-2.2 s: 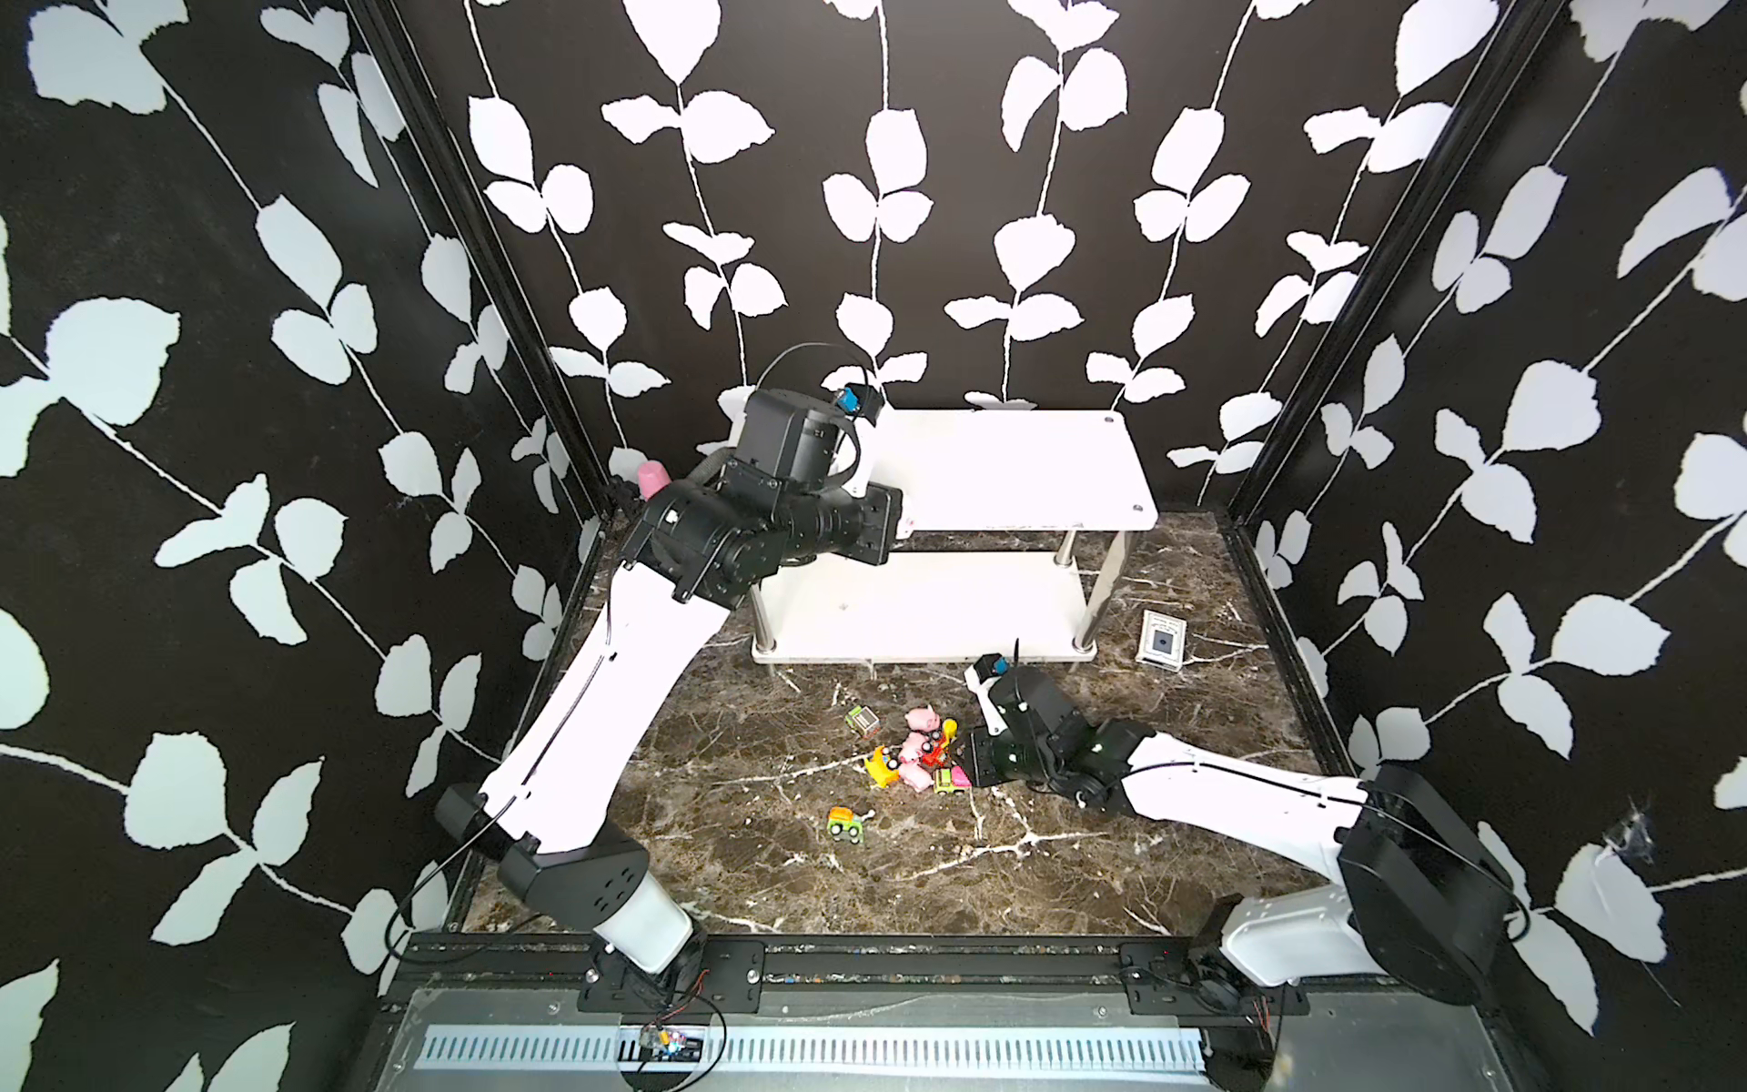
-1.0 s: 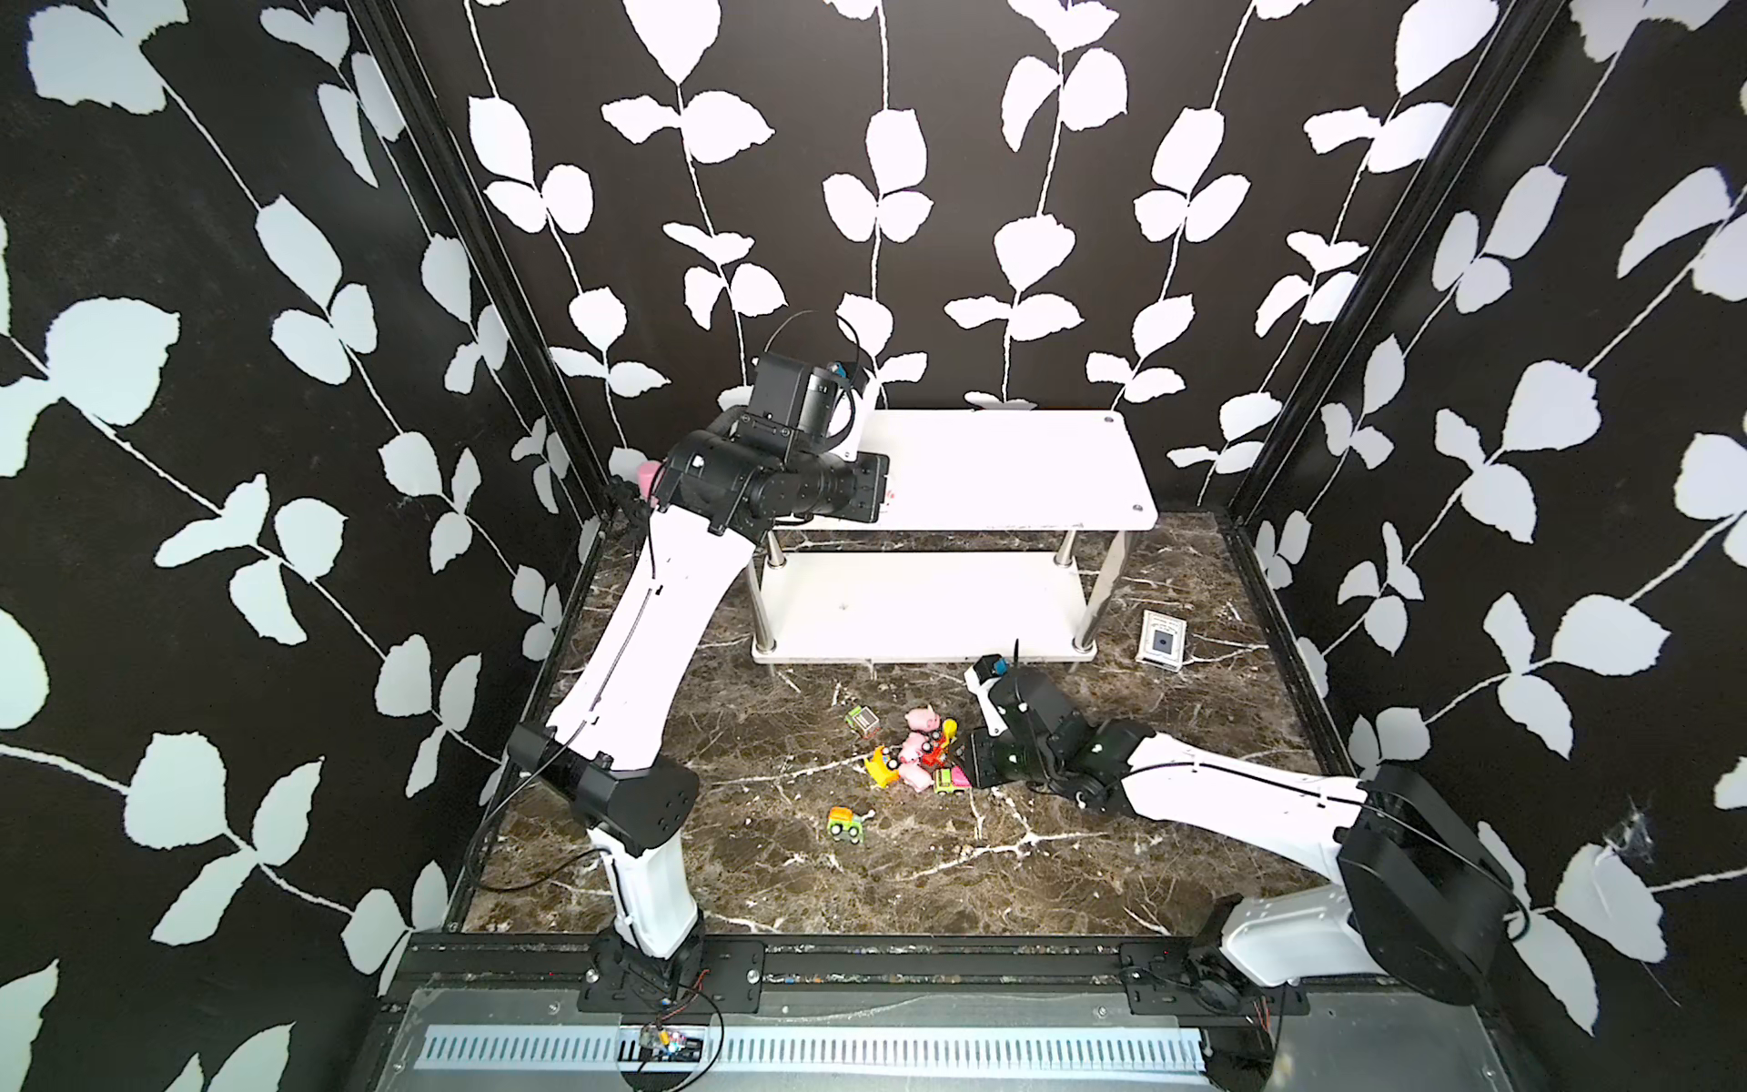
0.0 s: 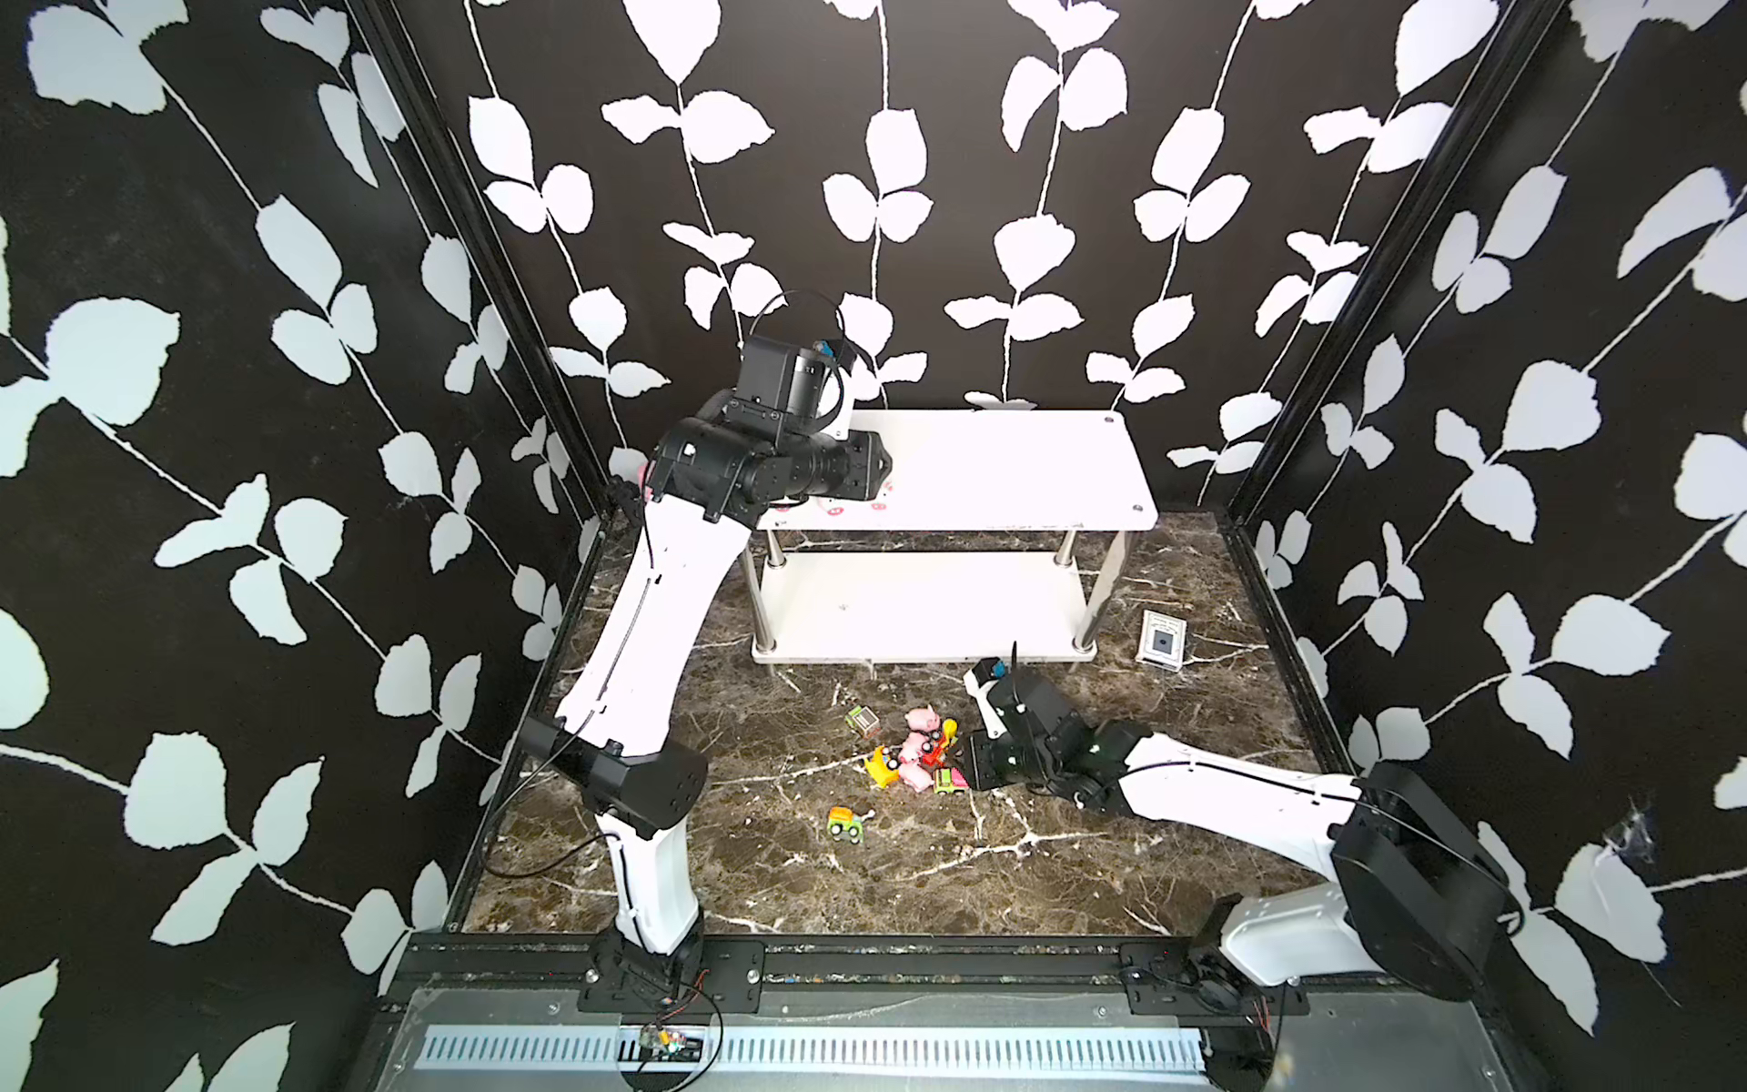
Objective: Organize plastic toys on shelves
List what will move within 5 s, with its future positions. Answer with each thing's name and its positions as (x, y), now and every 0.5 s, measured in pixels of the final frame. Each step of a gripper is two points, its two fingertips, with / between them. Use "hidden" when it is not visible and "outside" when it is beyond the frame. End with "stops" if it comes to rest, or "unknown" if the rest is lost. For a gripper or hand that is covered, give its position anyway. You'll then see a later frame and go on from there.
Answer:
robot's left gripper: (861, 463)/(890, 465) (849, 473)/(880, 477) (809, 651)/(835, 654) (825, 717)/(847, 715) (843, 749)/(863, 747) (868, 767)/(886, 767) (875, 759)/(890, 759) (884, 767)/(894, 768) (871, 777)/(885, 779) (880, 773)/(885, 774) (885, 767)/(888, 768)
robot's right gripper: (949, 756)/(967, 754) (944, 766)/(964, 761) (906, 785)/(924, 775) (898, 786)/(915, 776) (874, 811)/(891, 797) (891, 824)/(905, 814) (896, 814)/(902, 811) (905, 802)/(910, 799) (909, 785)/(917, 782) (908, 787)/(919, 783) (899, 802)/(907, 799)

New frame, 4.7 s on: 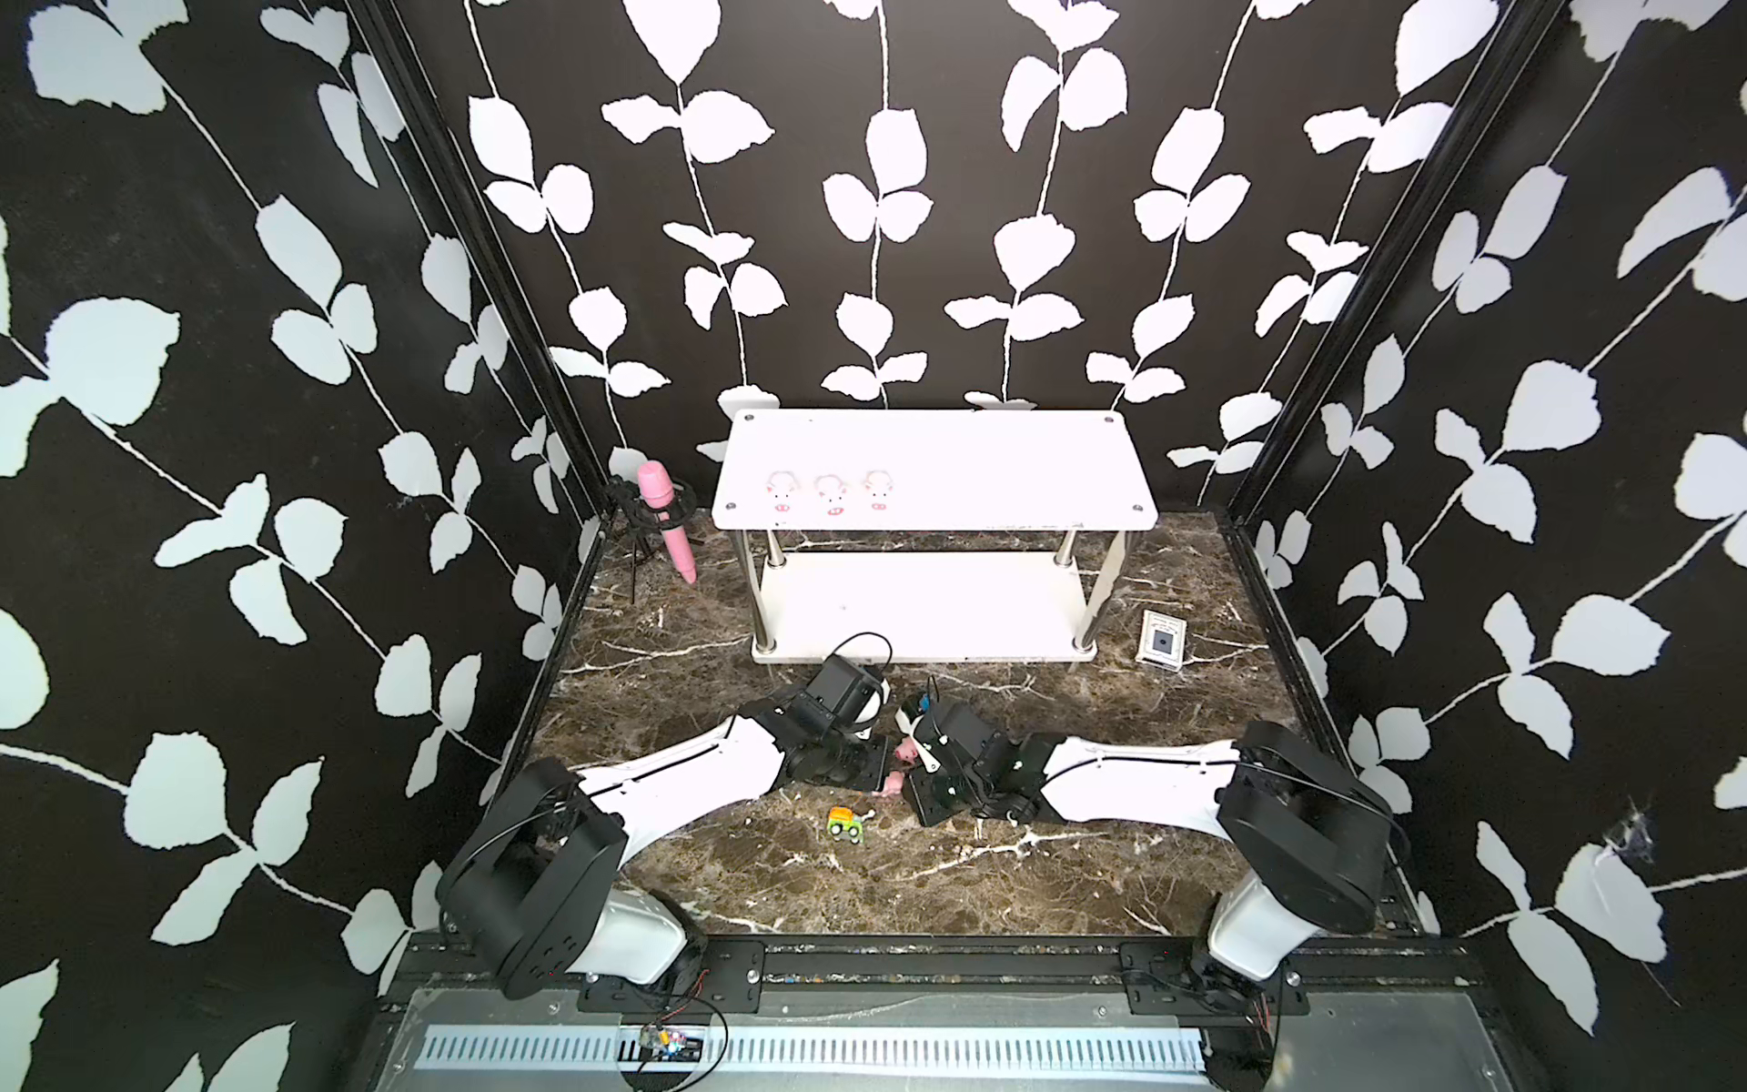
robot's right gripper: (903, 795)/(912, 791) (897, 797)/(905, 794) (906, 785)/(915, 782) (896, 789)/(913, 783) (880, 789)/(891, 785) (869, 783)/(882, 779) (884, 790)/(894, 786) (918, 805)/(930, 800) (917, 803)/(929, 799) (897, 800)/(915, 793) (892, 797)/(907, 792)

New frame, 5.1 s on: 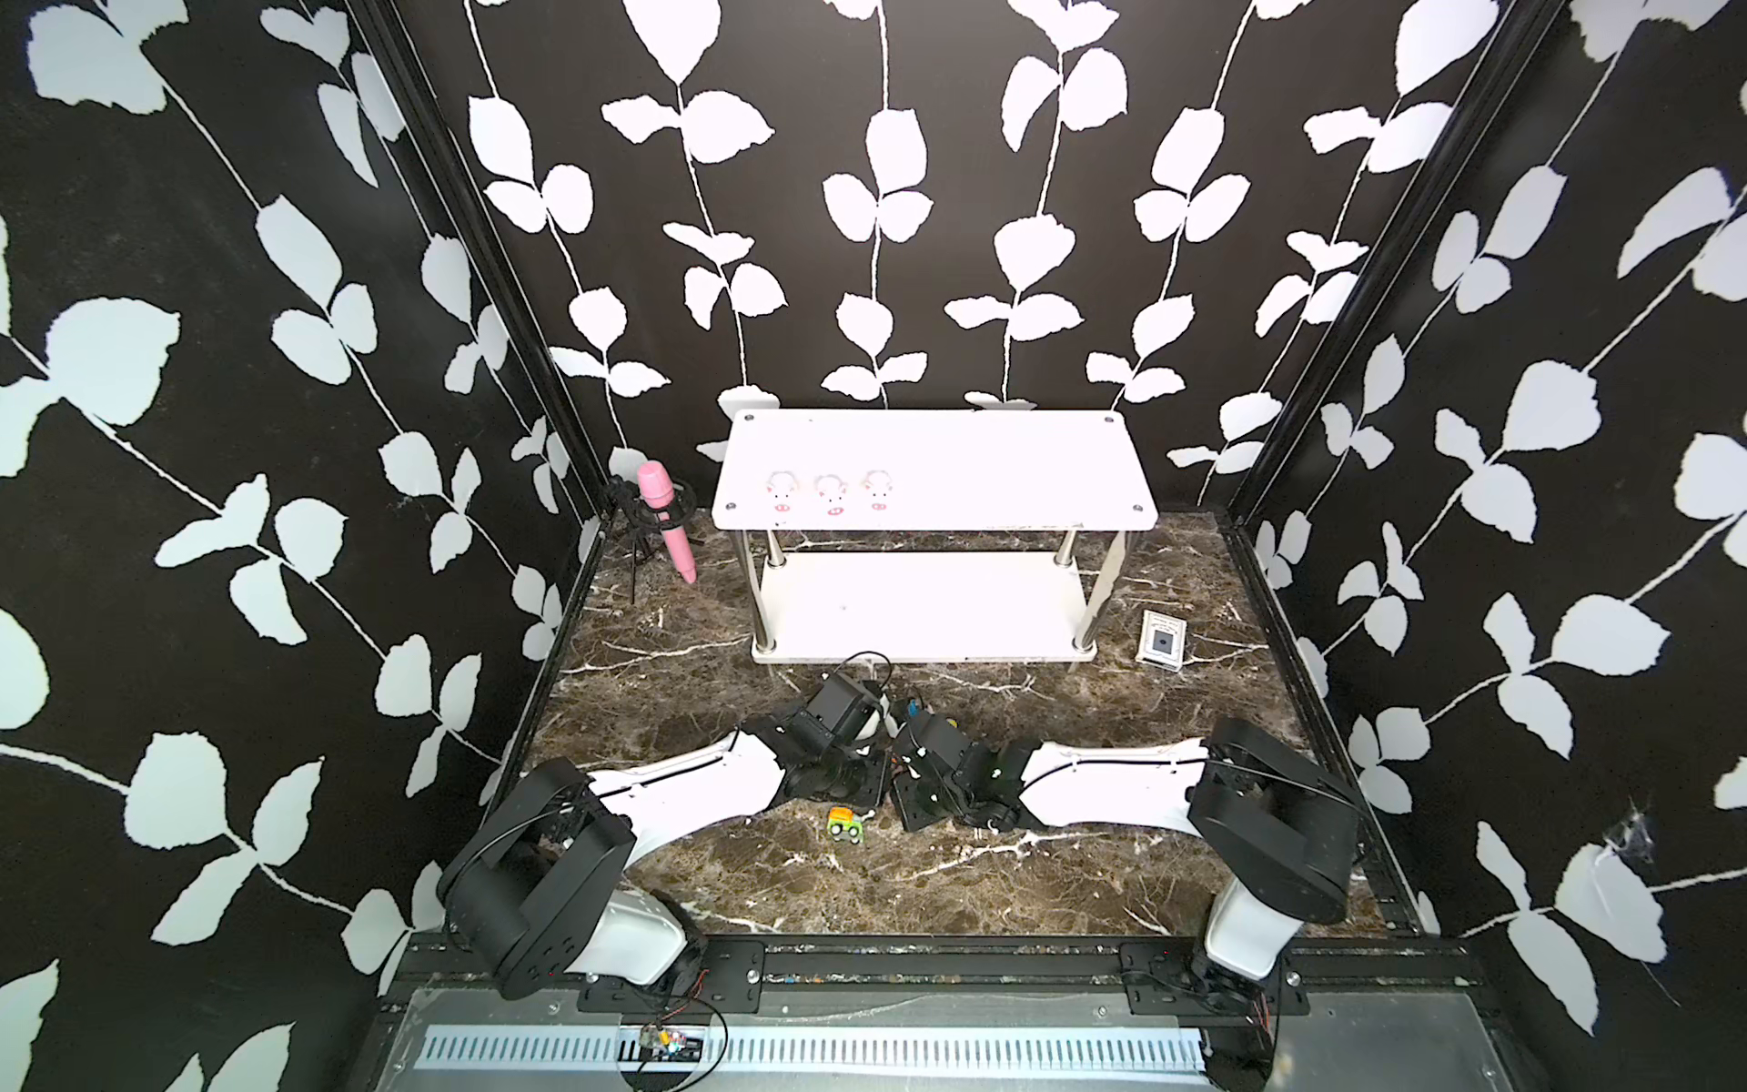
pink toy pig: (893, 784) (909, 767) (917, 674) (922, 569) (921, 508) (923, 500) stops
robot's left gripper: (885, 785)/(890, 786) (854, 761)/(875, 764) (804, 737)/(828, 739) (805, 737)/(828, 739) (809, 738)/(831, 740) (812, 737)/(833, 740) (813, 738)/(833, 741) (814, 740)/(834, 742) (818, 742)/(838, 744) (832, 746)/(851, 748) (904, 734)/(920, 741)
robot's right gripper: (894, 796)/(904, 792) (912, 778)/(913, 778) (915, 707)/(917, 707) (930, 566)/(931, 566) (912, 507)/(913, 507) (927, 503)/(928, 503) (924, 506)/(925, 506) (924, 502)/(931, 501) (917, 498)/(941, 495) (938, 516)/(965, 510) (979, 602)/(1005, 593)

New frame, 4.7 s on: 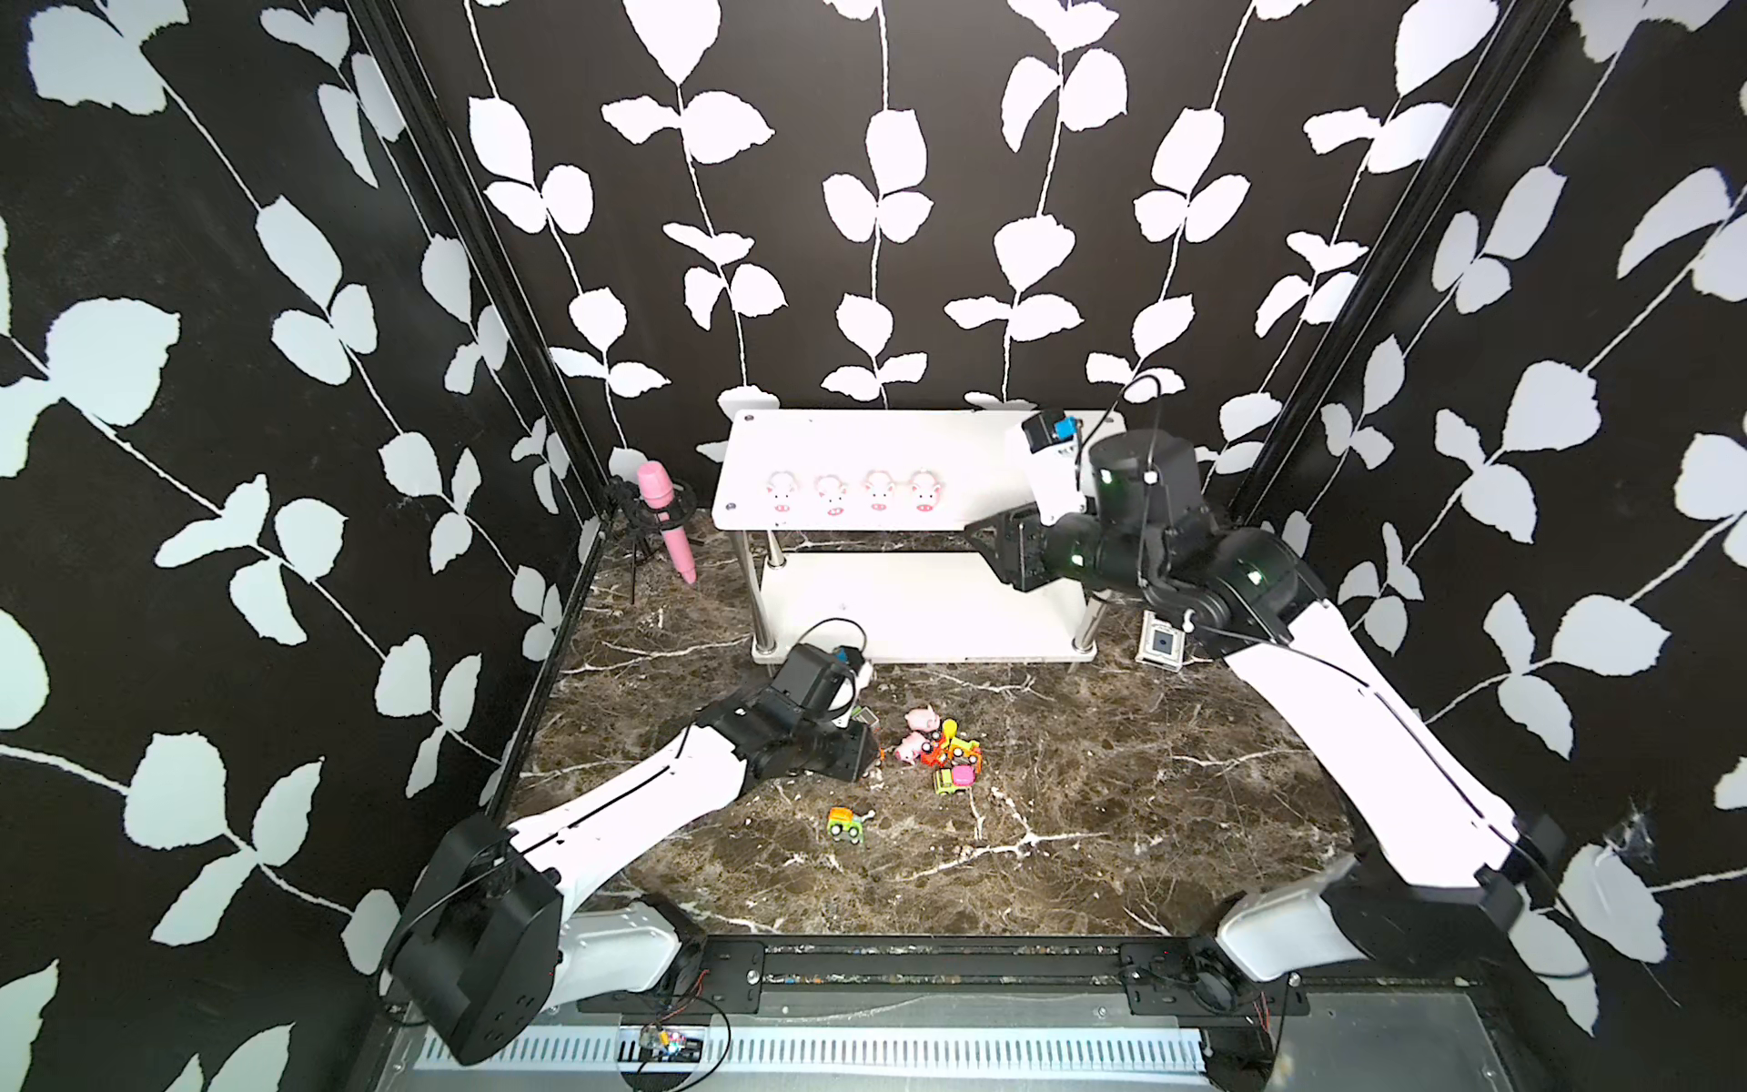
pink toy pig: (912, 748) hidden hidden hidden (906, 784) (913, 800) (915, 811) (914, 811) stops
robot's left gripper: (860, 749)/(879, 753) (913, 728)/(928, 735) (909, 734)/(921, 740) (914, 741)/(918, 743) (902, 760)/(902, 760) (918, 802)/(919, 802) (899, 791)/(918, 794) (908, 799)/(913, 801) (893, 797)/(898, 799) (880, 809)/(887, 811) (881, 808)/(889, 810)
robot's right gripper: (962, 533)/(989, 525) (987, 648)/(1012, 639) (987, 686)/(1011, 679) (985, 686)/(1010, 680) (979, 709)/(1004, 702) (951, 765)/(974, 755) (931, 807)/(952, 796) (928, 827)/(944, 820) (925, 823)/(940, 817) (914, 812)/(930, 805) (907, 806)/(928, 796)

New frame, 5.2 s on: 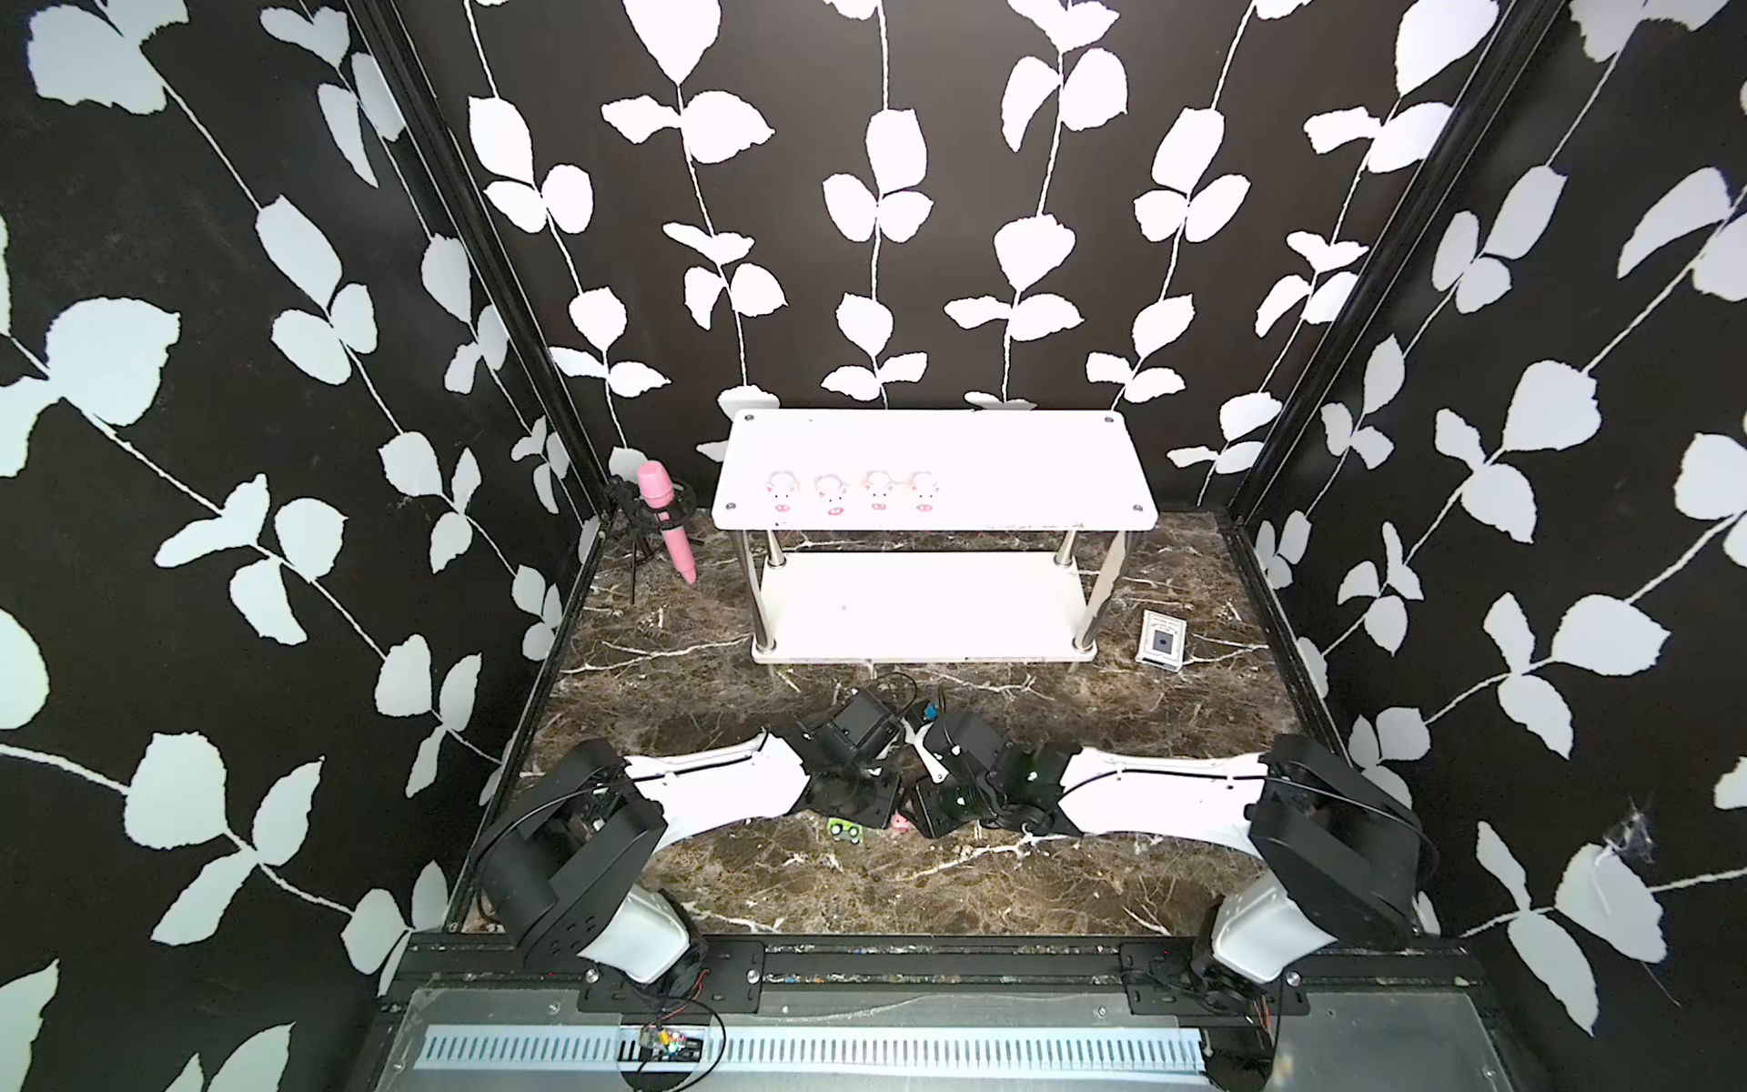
pink toy pig: (901, 816) (901, 816) (902, 815) (913, 804) (931, 724) (953, 607) (966, 524) (972, 486) stops
robot's left gripper: (883, 807)/(890, 809) (887, 806)/(893, 808) (887, 806)/(893, 808) (876, 802)/(891, 806) (845, 754)/(864, 758) stops
robot's right gripper: (899, 811)/(918, 802) (897, 817)/(912, 810) (900, 812)/(903, 811) (910, 807)/(912, 807) (929, 737)/(931, 736) (952, 615)/(953, 615) (966, 513)/(967, 513) (969, 487)/(971, 487) stops

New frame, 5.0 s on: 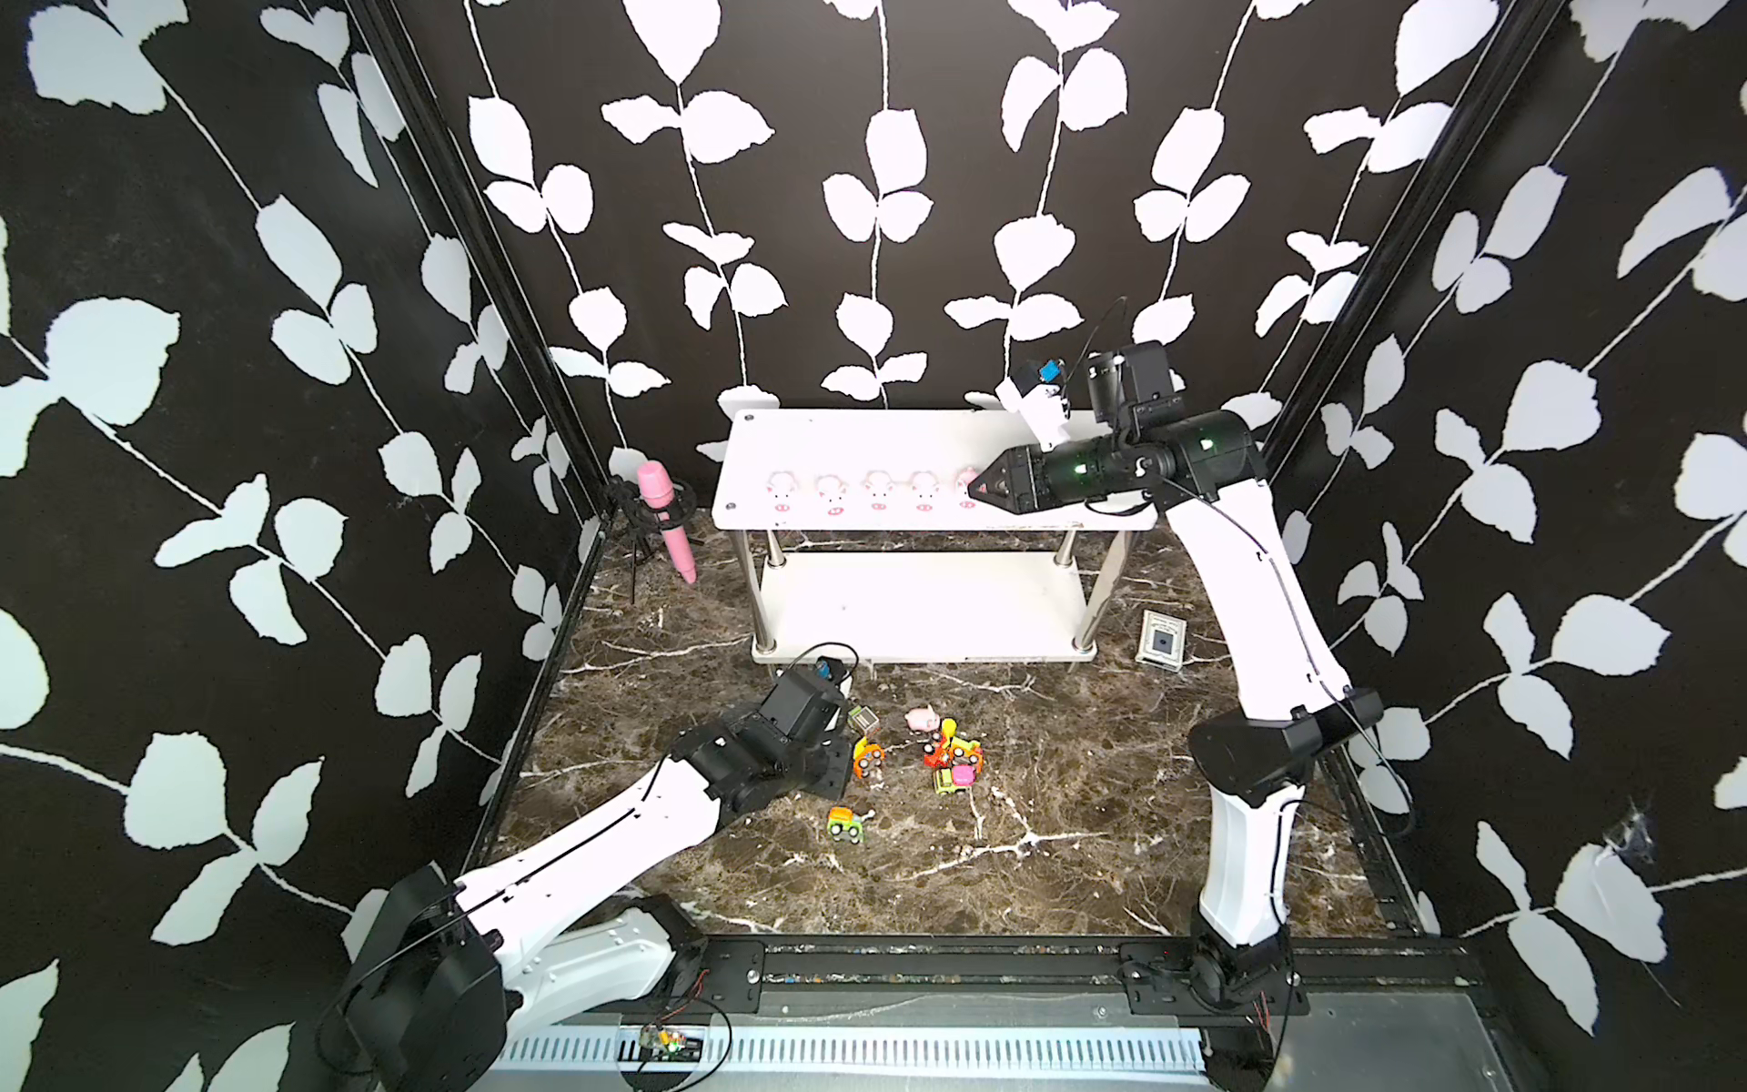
pink toy pig: (923, 721) (923, 721) (923, 721) hidden hidden hidden hidden hidden hidden (917, 797) (914, 800)
robot's left gripper: (832, 753)/(850, 758) (833, 753)/(852, 758) (869, 753)/(888, 759) (913, 721)/(931, 726) (902, 713)/(933, 721) (910, 714)/(935, 720) (920, 711)/(925, 712) (902, 771)/(905, 772) (917, 797)/(928, 804) (892, 783)/(924, 802) (897, 816)/(903, 819)
robot's right gripper: (967, 491)/(982, 491) (968, 491)/(988, 489) (999, 553)/(1021, 544) (1006, 668)/(1029, 661) (1008, 695)/(1032, 689) (1000, 701)/(1024, 696) (994, 708)/(1019, 702) (989, 733)/(1013, 729) (952, 777)/(971, 772) (936, 786)/(946, 783) (921, 787)/(925, 786)

